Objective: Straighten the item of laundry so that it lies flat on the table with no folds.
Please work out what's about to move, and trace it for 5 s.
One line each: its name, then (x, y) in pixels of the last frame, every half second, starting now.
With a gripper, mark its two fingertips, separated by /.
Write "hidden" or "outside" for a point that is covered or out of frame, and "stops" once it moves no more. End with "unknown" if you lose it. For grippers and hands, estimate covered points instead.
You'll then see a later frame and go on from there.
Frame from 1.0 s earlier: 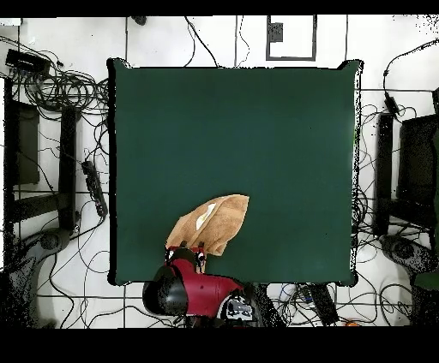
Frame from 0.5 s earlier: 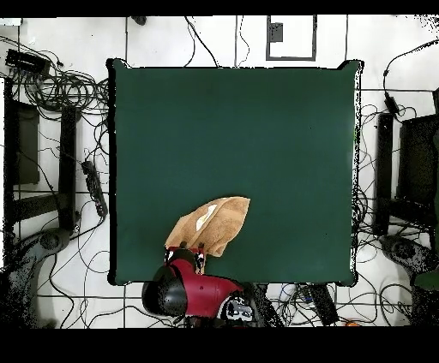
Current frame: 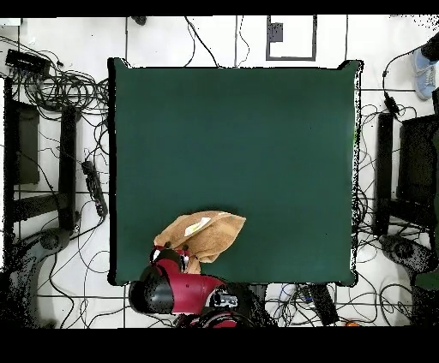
gripper: (172, 243)/(185, 245) (163, 245)/(175, 248) (158, 248)/(170, 251) (154, 251)/(167, 253) (159, 248)/(171, 252) (167, 242)/(176, 251) (156, 256)/(165, 265) (149, 270)/(159, 280) (166, 247)/(175, 258) (169, 236)/(178, 247) (177, 224)/(185, 234)

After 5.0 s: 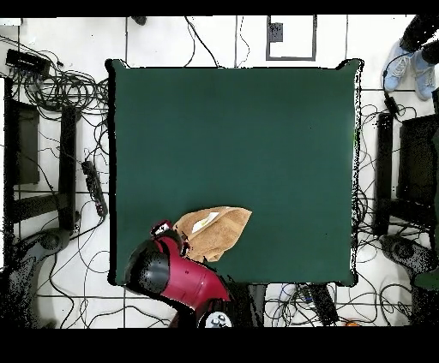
tan towel with white label: (203, 238) (203, 239) (203, 240) (201, 240) (198, 241) (188, 244) (186, 239) (196, 230) (205, 222) (205, 213) (207, 212)
gripper: (177, 223)/(186, 233) (178, 223)/(187, 232) (181, 235)/(182, 235) (180, 234)/(180, 234) (178, 238)/(178, 238) (166, 255)/(166, 255) (171, 245)/(171, 245) (184, 238)/(184, 238) (194, 234)/(194, 234) (196, 226)/(196, 226) (195, 236)/(195, 236)

